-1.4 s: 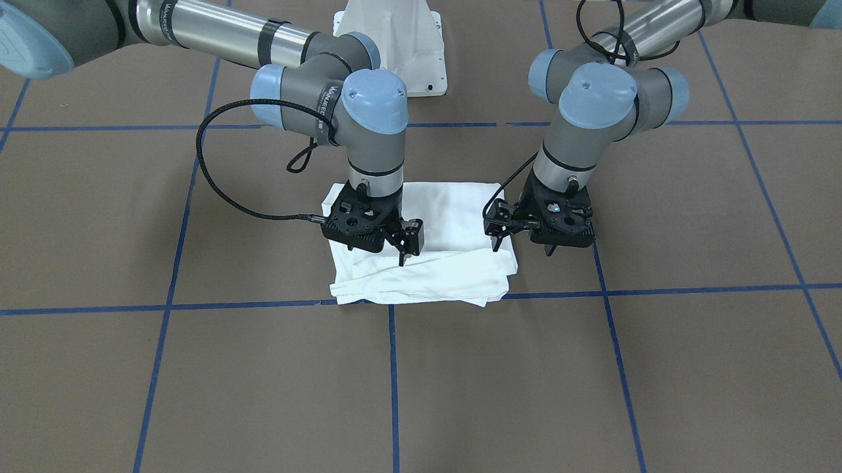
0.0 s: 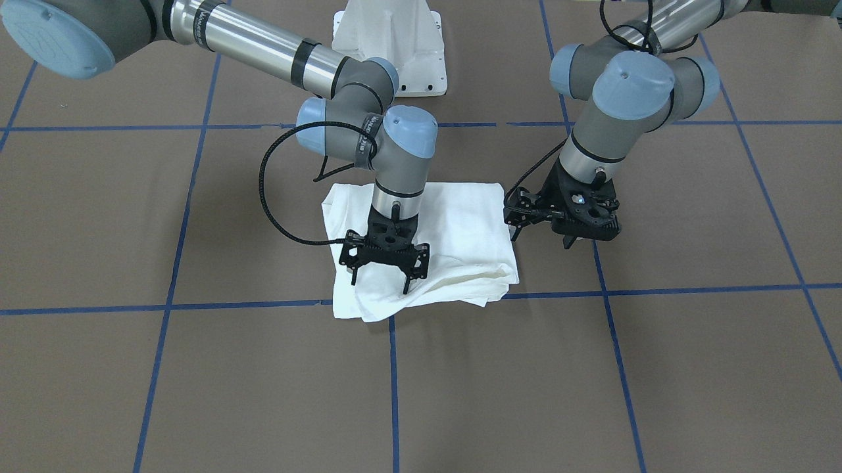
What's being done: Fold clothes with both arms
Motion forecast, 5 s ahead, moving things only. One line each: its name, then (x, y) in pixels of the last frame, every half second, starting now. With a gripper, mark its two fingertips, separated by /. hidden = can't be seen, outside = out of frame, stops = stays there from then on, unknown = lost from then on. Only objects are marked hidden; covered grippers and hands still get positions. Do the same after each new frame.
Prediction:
robot's left gripper: (564, 245)/(515, 238) (563, 244)/(514, 237) (539, 239)/(493, 237) (523, 258)/(477, 261) (529, 280)/(484, 287) (571, 316)/(525, 329) (588, 320)/(537, 328) (627, 267)/(572, 263) (755, 238)/(691, 224) outside/(826, 190) outside
robot's right gripper: (402, 293)/(355, 285) (385, 344)/(334, 334) (386, 339)/(333, 333) (372, 326)/(318, 321) (370, 324)/(317, 320) (369, 324)/(315, 320) (371, 323)/(317, 318) (327, 310)/(270, 308) (137, 275)/(68, 284) outside outside

